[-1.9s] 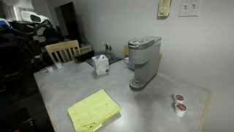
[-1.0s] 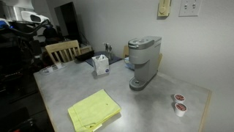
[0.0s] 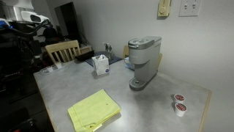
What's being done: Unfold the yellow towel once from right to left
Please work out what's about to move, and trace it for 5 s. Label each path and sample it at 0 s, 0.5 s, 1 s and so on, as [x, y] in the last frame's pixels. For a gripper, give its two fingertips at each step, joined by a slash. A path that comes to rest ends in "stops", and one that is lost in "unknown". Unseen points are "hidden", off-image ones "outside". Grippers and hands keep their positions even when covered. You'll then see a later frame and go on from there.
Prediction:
gripper: [38, 62]/[29, 57] [38, 62]/[29, 57] [38, 62]/[29, 57] [50, 59]/[40, 57] [56, 59]/[46, 57] [56, 59]/[46, 57] [59, 57]/[50, 55] [68, 60]/[58, 57] [76, 65]/[67, 62] stops

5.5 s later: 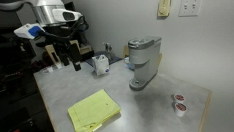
gripper: [79, 69]/[68, 65] [83, 80]/[71, 75] [89, 92]/[74, 86] [99, 101]/[84, 93] [101, 107]/[88, 97] [102, 112]/[90, 100] [104, 117]/[93, 104] [104, 125]/[93, 110] [102, 128]/[92, 113] [99, 127]/[92, 117] [98, 129]/[92, 119]

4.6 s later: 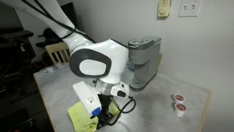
gripper: [99, 127]/[92, 118] [98, 129]/[92, 119] [95, 127]/[93, 123] [94, 125]/[94, 125] [95, 122]/[95, 122] [95, 109]/[95, 109] [86, 106]/[86, 106] [79, 106]/[79, 106] [79, 102]/[79, 102] [75, 97]/[74, 97] [70, 101]/[70, 101]

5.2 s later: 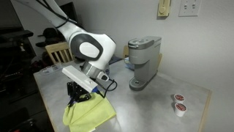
yellow towel: [89, 111] [89, 110] [88, 107] [86, 105] [85, 104] stops
gripper: [71, 105]/[70, 105] [73, 102]/[72, 101] [71, 92]/[70, 92] [66, 89]/[66, 88] [62, 87]/[62, 87] [63, 85]/[63, 85] [68, 81]/[68, 81] [66, 80]/[66, 80] [66, 80]/[65, 79] [69, 82]/[64, 78] [71, 84]/[64, 76]

